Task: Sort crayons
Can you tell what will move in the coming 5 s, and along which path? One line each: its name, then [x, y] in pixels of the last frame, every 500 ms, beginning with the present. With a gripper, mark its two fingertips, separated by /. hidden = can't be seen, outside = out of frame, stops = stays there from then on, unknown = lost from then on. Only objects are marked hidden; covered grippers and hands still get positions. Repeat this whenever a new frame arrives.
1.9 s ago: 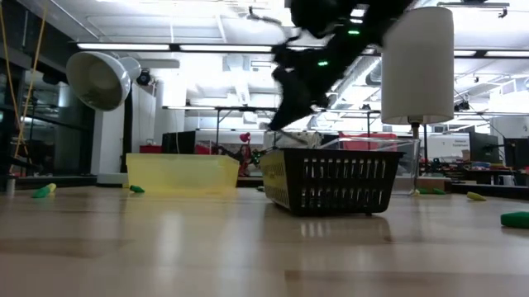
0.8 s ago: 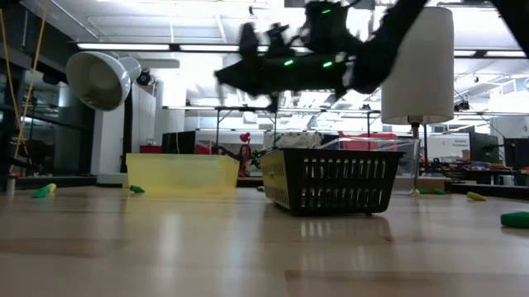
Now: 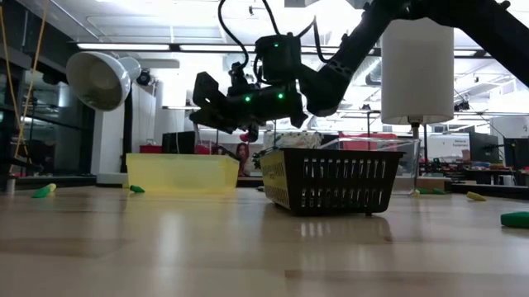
pale yellow crayon: [195, 129] [255, 89] [314, 50] [331, 64] [333, 72] [295, 95] [236, 119] [199, 139] hidden hidden hidden
robot's left gripper: outside outside outside [189, 22]/[198, 28] [165, 43]/[178, 45] [176, 49]/[186, 52] [199, 30]/[204, 19] outside [185, 8]/outside outside [177, 15]/[158, 6]
robot's right gripper: [194, 119]/[194, 119] [224, 94]/[224, 94] [309, 38]/[309, 39] [327, 56]/[327, 56] [328, 65]/[328, 65] [303, 84]/[303, 84] [231, 105]/[231, 106] [194, 134]/[196, 136] [202, 100]/[209, 107] [306, 25]/[310, 36] outside

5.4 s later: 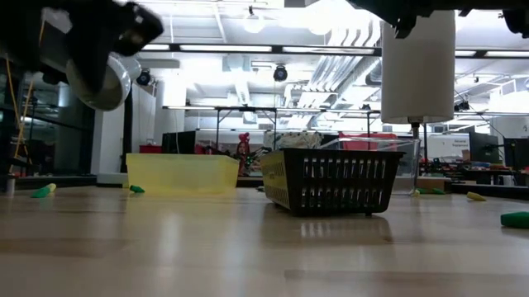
yellow crayon: hidden hidden hidden hidden hidden [243, 12] [229, 37] [228, 43] [215, 96] hidden hidden
robot's left gripper: [90, 96]/[31, 82] [12, 208]/outside [11, 222]/outside [16, 242]/[1, 245] [162, 93]/[162, 93] [246, 22]/[246, 22] [231, 34]/[231, 34] [232, 37]/[232, 37] [214, 102]/[214, 102] [193, 155]/[193, 155] [193, 153]/[197, 154]
robot's right gripper: outside outside/[346, 3] outside/[346, 6] outside/[346, 6] outside/[346, 7] [347, 5]/[345, 22] [295, 38]/[298, 50] [269, 44]/[273, 55] [269, 48]/[273, 59] [268, 60]/[273, 71] [268, 60]/[273, 71]

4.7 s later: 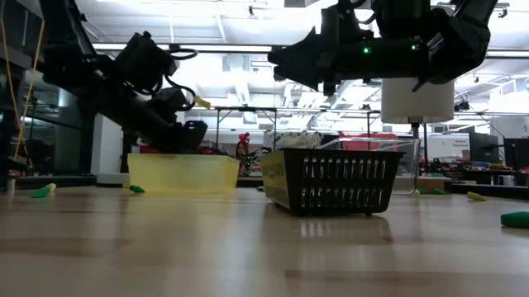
robot's left gripper: [194, 154]/[194, 154] [193, 149]/[201, 150] [221, 56]/[222, 46] [215, 30]/[211, 17] [215, 34]/[211, 23] [215, 32]/[211, 20] [217, 34]/[214, 23] [215, 27]/[211, 15] [213, 21]/[208, 8] [213, 21]/[208, 8] [210, 46]/[213, 40]
robot's right gripper: [268, 60]/[273, 71] [268, 60]/[273, 71] [269, 53]/[273, 65] [273, 31]/[274, 45] [340, 21]/[334, 38] outside/[418, 23] [290, 82]/[298, 87] [280, 157]/[287, 154] [275, 174]/[279, 170] [277, 174]/[280, 173] [279, 162]/[280, 160]

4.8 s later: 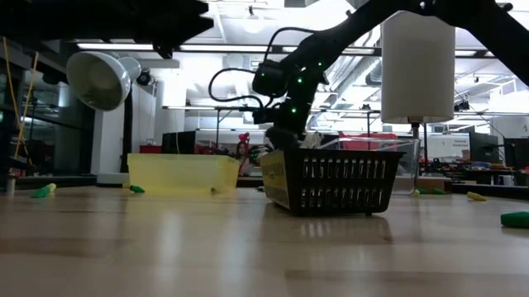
robot's left gripper: [213, 24]/[209, 11] [205, 68]/[211, 66] [209, 72]/[213, 69] [211, 59]/[214, 55] [212, 53]/[215, 51] [212, 53]/[215, 51] [211, 54]/[215, 51] [211, 56]/[214, 54] [211, 62]/[213, 61] stops
robot's right gripper: [277, 171]/[280, 170] [274, 143]/[276, 142] [283, 162]/[286, 163] [279, 172]/[282, 172] [283, 181]/[286, 181] [280, 182]/[285, 181] [281, 190]/[285, 188] [278, 192]/[281, 190] [268, 183]/[270, 182] [268, 183]/[270, 182] [268, 189]/[270, 188]

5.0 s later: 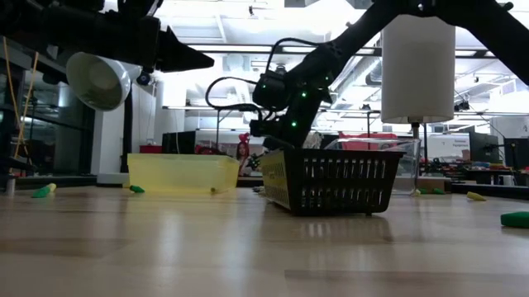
yellow crayon: hidden hidden hidden hidden [258, 130] [236, 110] [207, 102] [188, 120] [191, 140] [173, 171] [162, 189]
robot's left gripper: [211, 64]/[213, 63] [210, 65]/[213, 65] [210, 66]/[213, 65] [208, 46]/[211, 41] outside outside outside [161, 0]/outside [161, 0]/outside [161, 1]/outside [161, 4]/outside
robot's right gripper: [268, 189]/[270, 188] [265, 183]/[267, 182] [269, 193]/[271, 192] [274, 196]/[274, 196] [261, 154]/[261, 154] [228, 109]/[228, 109] [203, 74]/[203, 74] [185, 114]/[185, 114] [186, 135]/[187, 135] [190, 123]/[199, 126] [265, 114]/[271, 115]

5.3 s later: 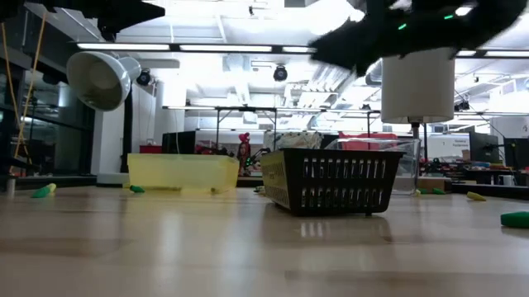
yellow crayon: hidden hidden hidden hidden hidden hidden hidden [65, 218] [78, 217] [121, 183] [243, 49]
robot's left gripper: [165, 11]/outside [194, 28]/[194, 17] [197, 1]/outside [86, 53]/[8, 44] outside outside [9, 215]/outside [47, 215]/[25, 218] [80, 219]/[65, 221] [87, 198]/[86, 198] [250, 65]/[250, 65]
robot's right gripper: [308, 45]/[310, 56] [318, 23]/[317, 35] [318, 23]/[317, 35] [318, 23]/[317, 36] [318, 23]/[317, 37] [318, 23]/[317, 37] [318, 23]/[317, 37] [318, 23]/[317, 37] [318, 29]/[317, 42] [318, 25]/[317, 38] [318, 14]/[317, 27]

